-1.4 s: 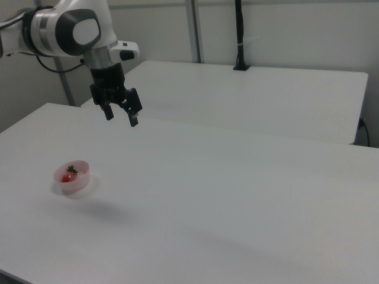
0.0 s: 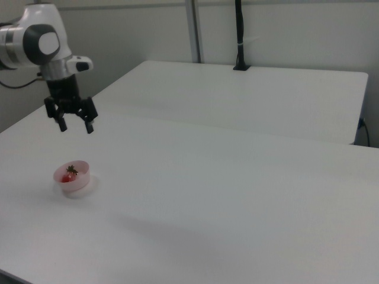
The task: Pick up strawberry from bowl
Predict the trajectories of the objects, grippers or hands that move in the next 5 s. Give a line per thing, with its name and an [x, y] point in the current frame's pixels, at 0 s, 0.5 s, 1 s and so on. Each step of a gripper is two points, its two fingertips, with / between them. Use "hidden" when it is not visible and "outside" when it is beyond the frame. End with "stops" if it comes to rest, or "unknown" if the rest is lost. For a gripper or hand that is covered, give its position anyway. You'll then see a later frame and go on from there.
red strawberry: [69, 176] [69, 176] [69, 176] [69, 176] [70, 167] [71, 156] [105, 161] [136, 173] [131, 215] [129, 224] [129, 224]
gripper: [91, 132]/[67, 131] [78, 153]/[57, 151] [77, 169]/[61, 167] [81, 181]/[65, 180] [78, 180]/[68, 180] [80, 159]/[70, 158] [100, 138]/[90, 137] [149, 175]/[137, 174] [141, 218]/[129, 219] [142, 223]/[121, 223] [137, 160]/[111, 158]

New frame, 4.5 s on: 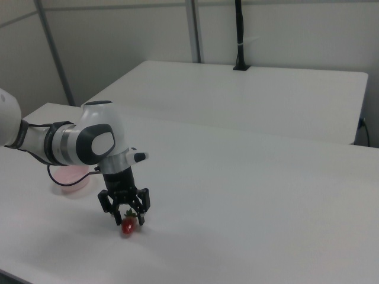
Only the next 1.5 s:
gripper: [142, 223]/[122, 224] [139, 166]/[113, 165] [132, 125]/[106, 121] unknown

